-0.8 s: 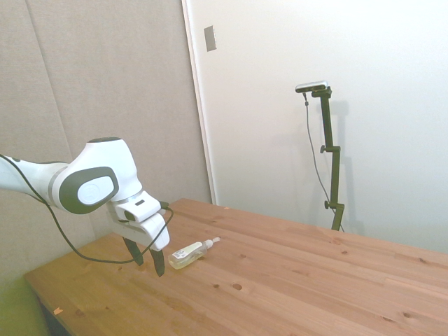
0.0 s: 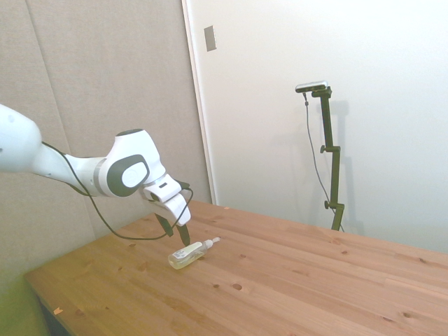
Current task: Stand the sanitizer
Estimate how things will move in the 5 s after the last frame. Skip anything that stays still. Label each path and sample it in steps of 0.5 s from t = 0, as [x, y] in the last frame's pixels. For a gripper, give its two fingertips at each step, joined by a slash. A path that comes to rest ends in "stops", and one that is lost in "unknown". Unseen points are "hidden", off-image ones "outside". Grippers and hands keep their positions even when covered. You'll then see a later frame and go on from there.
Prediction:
clear sanitizer pump bottle: [190, 254] [190, 254] [190, 254] [190, 254] [190, 254] [191, 255] [195, 252] [208, 237] [220, 222] [230, 213] [234, 218]
gripper: [188, 241]/[174, 233] [207, 235]/[195, 226] [217, 241]/[206, 233] [221, 247]/[209, 239] [221, 248]/[211, 240] [218, 247]/[213, 243] [219, 246]/[218, 245] [228, 220]/[227, 219] [228, 195]/[227, 194] [233, 197]/[232, 196] [235, 196]/[235, 195]

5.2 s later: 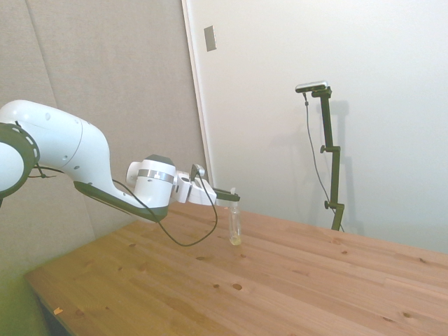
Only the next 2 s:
gripper: [236, 198]/[235, 197] [235, 201]/[235, 200] [233, 204]/[231, 201] [217, 220]/[212, 213] [186, 245]/[178, 236]

